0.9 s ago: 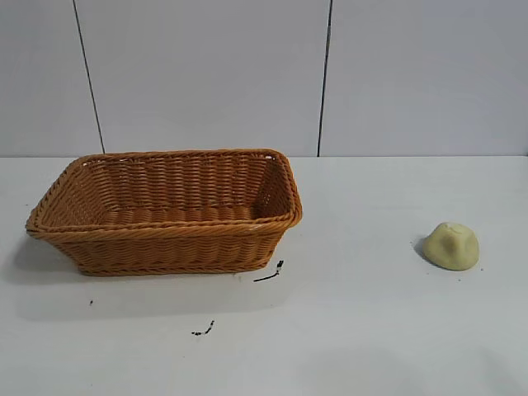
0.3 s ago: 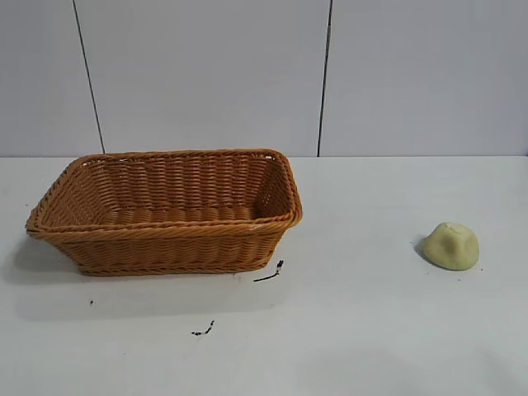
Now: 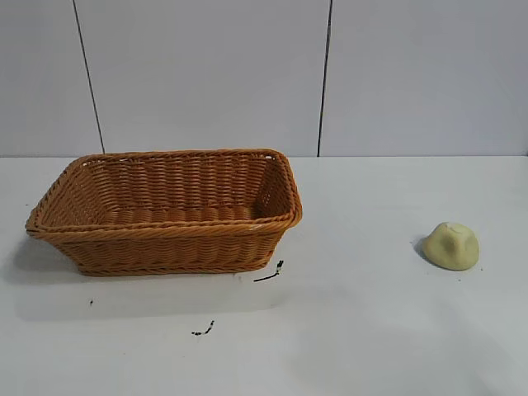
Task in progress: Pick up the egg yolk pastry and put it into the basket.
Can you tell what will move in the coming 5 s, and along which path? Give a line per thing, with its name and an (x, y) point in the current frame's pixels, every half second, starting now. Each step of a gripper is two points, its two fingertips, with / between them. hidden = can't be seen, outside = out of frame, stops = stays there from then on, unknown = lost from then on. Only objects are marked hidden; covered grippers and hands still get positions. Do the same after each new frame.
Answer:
pale yellow egg yolk pastry: (451, 246) (451, 246) (451, 246) (451, 246) (451, 246) (451, 245) (452, 235) (423, 127) (293, 86) (210, 143) (181, 184)
robot's right gripper: outside outside (464, 188)/(519, 188) (432, 230)/(482, 230) (426, 242)/(474, 242) (426, 251)/(471, 251) (444, 250)/(457, 250) (424, 126)/(436, 126) (288, 87)/(300, 86) (176, 148)/(188, 145) (173, 190)/(187, 187)

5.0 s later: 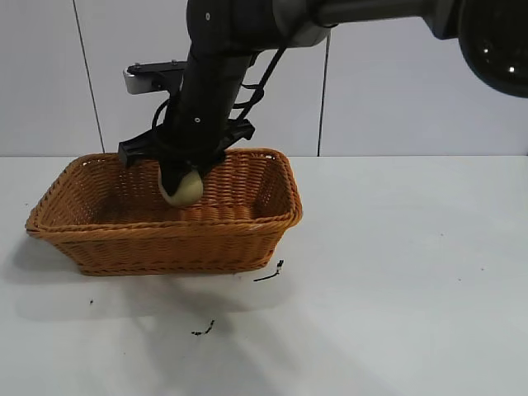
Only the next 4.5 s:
pale yellow egg yolk pastry: (181, 184) (179, 207) stops
robot's right gripper: (173, 190)/(187, 187) (167, 158)/(211, 149) (303, 115)/(343, 112) (398, 98)/(441, 99) (455, 51)/(508, 53) outside outside stops

